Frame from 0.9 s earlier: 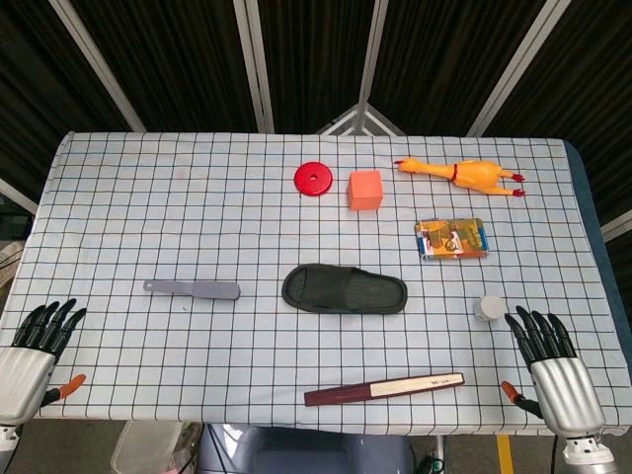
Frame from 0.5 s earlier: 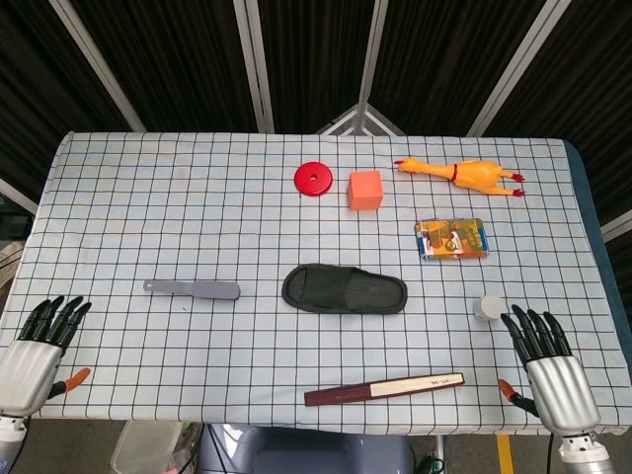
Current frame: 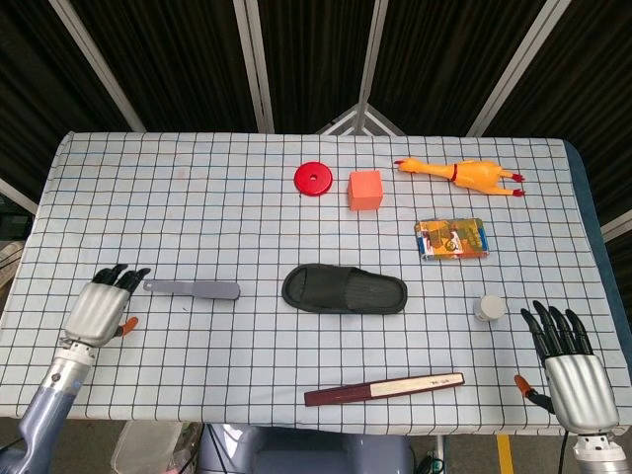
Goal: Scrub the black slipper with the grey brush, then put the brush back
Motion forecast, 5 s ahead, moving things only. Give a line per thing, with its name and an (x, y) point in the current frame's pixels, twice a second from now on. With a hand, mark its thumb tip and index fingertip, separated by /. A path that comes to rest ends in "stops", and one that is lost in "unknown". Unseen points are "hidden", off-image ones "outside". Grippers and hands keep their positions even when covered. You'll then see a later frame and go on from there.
grey brush: (192, 289) (192, 289) (192, 289) (192, 289) (192, 289) (192, 291) (190, 285) (196, 278) (231, 263) (259, 260) (280, 266)
left robot hand: (136, 319)/(149, 270) (179, 302)/(194, 263) (192, 301)/(207, 266) (201, 301)/(217, 268) (206, 302)/(221, 272) (208, 302)/(220, 276) (207, 295)/(216, 272) (212, 289)/(222, 266) (245, 274)/(255, 250) (272, 271)/(283, 248) (295, 277)/(307, 254)
right robot hand: (516, 377)/(522, 310) (520, 378)/(526, 311) (519, 379)/(524, 311) (519, 379)/(525, 311) (522, 378)/(527, 310) (520, 379)/(525, 311) (519, 380)/(523, 312) (503, 374)/(502, 312) (412, 355)/(385, 317) (348, 347)/(319, 325) (338, 333)/(310, 315)

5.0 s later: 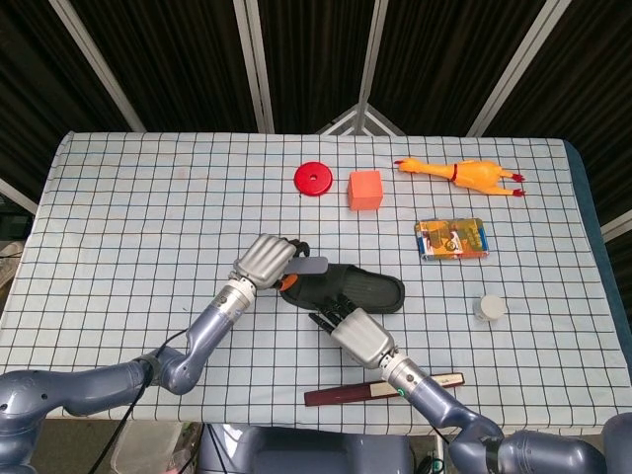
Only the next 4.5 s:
grey brush: (280, 266) (302, 271) (293, 273) (278, 275) (291, 275) (285, 276) (265, 276) (234, 291) (179, 305) (167, 312)
left robot hand: (295, 277)/(307, 254) (315, 282)/(327, 261) (307, 284)/(319, 263) (292, 285)/(303, 264) (305, 287)/(317, 265) (300, 287)/(312, 265) (280, 287)/(293, 265) (249, 302)/(263, 280) (194, 316)/(206, 294) (182, 327)/(203, 288)
right robot hand: (338, 333)/(310, 315) (339, 334)/(311, 316) (339, 334)/(311, 316) (339, 334)/(311, 316) (341, 334)/(314, 316) (341, 336)/(313, 317) (348, 332)/(323, 309) (412, 308)/(393, 270) (497, 315)/(489, 269) (509, 320)/(503, 273)

